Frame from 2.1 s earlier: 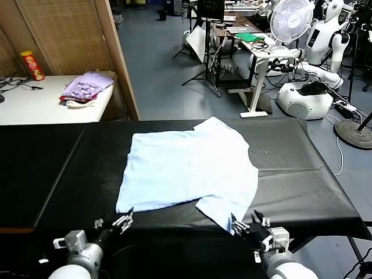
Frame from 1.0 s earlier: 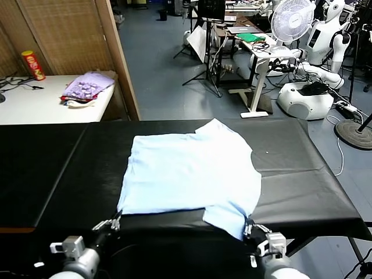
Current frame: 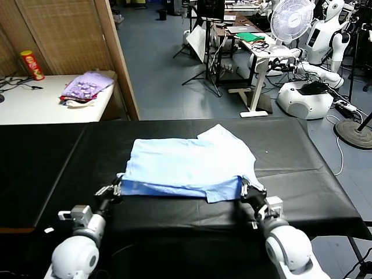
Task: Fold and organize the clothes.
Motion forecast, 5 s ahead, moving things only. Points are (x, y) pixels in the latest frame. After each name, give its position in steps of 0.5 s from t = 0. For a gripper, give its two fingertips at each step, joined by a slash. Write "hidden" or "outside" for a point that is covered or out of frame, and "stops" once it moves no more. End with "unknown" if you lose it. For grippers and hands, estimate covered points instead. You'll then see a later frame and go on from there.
light blue T-shirt: (192, 166) (191, 164) (191, 164) (191, 164) (190, 170) (188, 179) (185, 183) stops
robot's left gripper: (121, 177)/(123, 177) (121, 175)/(126, 176) (112, 187)/(133, 187) (122, 189)/(126, 189) (117, 195)/(118, 195) (109, 211)/(112, 211) (94, 202)/(118, 204) (103, 165)/(124, 162) (118, 155)/(136, 153) (127, 155)/(136, 154) (128, 148)/(130, 148)
robot's right gripper: (234, 171)/(233, 172) (245, 170)/(229, 175) (258, 187)/(239, 191) (252, 192)/(248, 192) (255, 205)/(253, 205) (256, 213)/(245, 215) (268, 177)/(245, 182) (248, 142)/(229, 146) (232, 137)/(215, 141) (222, 142)/(217, 143) (221, 135)/(220, 136)

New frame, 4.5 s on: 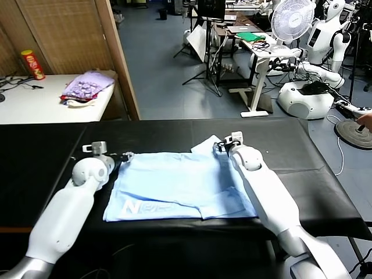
light blue T-shirt: (185, 183) (184, 183) (182, 182) (180, 189) (181, 194) (178, 194) (178, 194) (178, 192) (177, 190) stops
robot's left gripper: (127, 155)/(136, 154) (128, 148)/(130, 148) (119, 152)/(121, 152) (116, 177)/(118, 177) (116, 191)/(118, 191) (105, 186)/(123, 187) (111, 180)/(130, 178) (118, 178)/(119, 178) (113, 171)/(117, 171) (97, 181)/(117, 177) (106, 193)/(121, 190)
robot's right gripper: (222, 142)/(217, 143) (221, 135)/(220, 136) (231, 148)/(230, 148) (240, 169)/(239, 170) (235, 184)/(234, 185) (255, 163)/(234, 167) (249, 163)/(231, 165) (236, 165)/(234, 165) (240, 161)/(233, 162) (256, 160)/(235, 161) (252, 159)/(231, 161)

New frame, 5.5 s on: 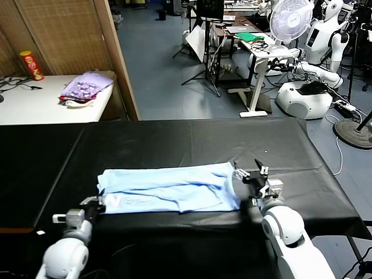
light blue T-shirt: (169, 189) (139, 188) (151, 187) (164, 187) (164, 188) (163, 189) (163, 189) (143, 186) (109, 178) (106, 172) (141, 184)
robot's left gripper: (101, 190)/(103, 190) (88, 173)/(90, 174) (158, 176)/(159, 176) (178, 172)/(180, 172) (170, 173)/(189, 171) (126, 180)/(143, 174) (128, 187)/(138, 181) (123, 179)/(125, 179) (58, 159)/(60, 160) (121, 166)/(123, 166) (170, 167)/(182, 168)
robot's right gripper: (254, 160)/(233, 161) (255, 161)/(233, 163) (262, 165)/(239, 166) (257, 165)/(235, 166) (253, 166)/(231, 168) (249, 166)/(228, 169) (250, 166)/(228, 168) (250, 165)/(229, 167) (247, 164)/(226, 166) (250, 170)/(228, 172) (231, 174)/(211, 177)

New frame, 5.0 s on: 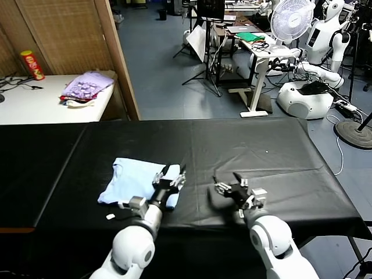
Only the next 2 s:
light blue T-shirt: (141, 184) (142, 184) (149, 182) (156, 181) (164, 180)
robot's left gripper: (170, 167)/(182, 168) (156, 158)/(178, 162) (141, 162)/(164, 165) (132, 169)/(156, 172) (115, 189)/(139, 190)
robot's right gripper: (231, 174)/(211, 177) (187, 182)/(170, 186) (178, 180)/(177, 181) (211, 164)/(202, 169) (244, 173)/(222, 181)

